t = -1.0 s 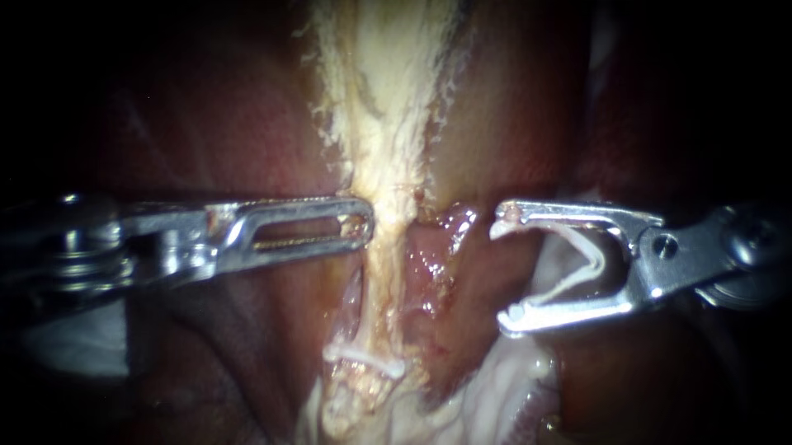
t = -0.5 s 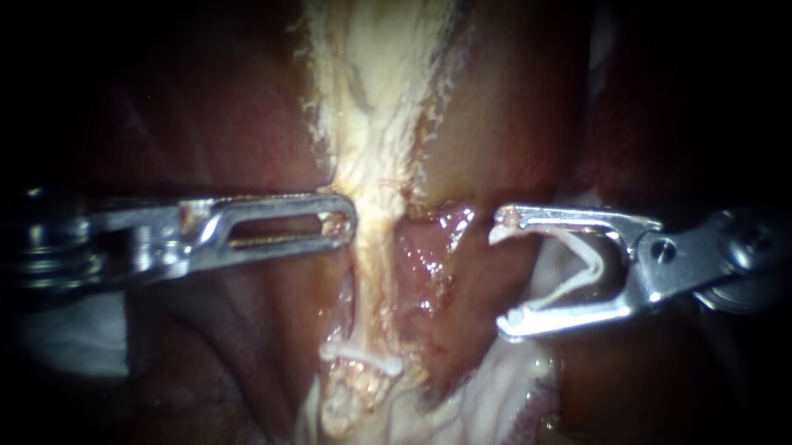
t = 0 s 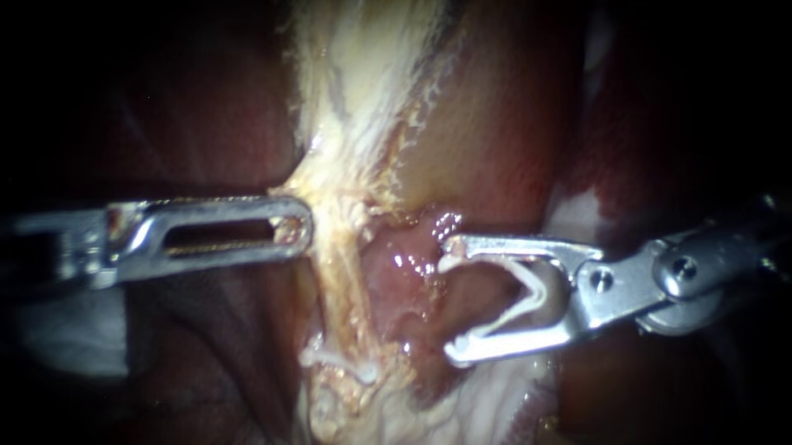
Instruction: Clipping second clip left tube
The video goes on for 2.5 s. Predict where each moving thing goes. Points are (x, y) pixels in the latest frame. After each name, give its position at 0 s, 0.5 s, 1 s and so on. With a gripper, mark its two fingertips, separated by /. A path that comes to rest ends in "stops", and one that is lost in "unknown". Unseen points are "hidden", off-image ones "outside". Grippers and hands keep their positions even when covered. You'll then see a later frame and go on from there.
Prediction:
white surgical clip: (501, 300) (423, 336) (380, 351) (365, 357) (344, 377) (329, 368)
white surgical clip: (339, 362) (336, 363) (329, 361) (328, 367) (322, 367) (322, 375)
left gripper: (312, 225)/(307, 230) (307, 227)/(302, 232) (306, 231)/(301, 235) (308, 241)/(303, 245) stops
right gripper: (445, 245)/(449, 356) (374, 287)/(376, 390) (334, 309)/(335, 402) (317, 316)/(317, 408) (297, 336)/(298, 424) (285, 358)/(283, 375)

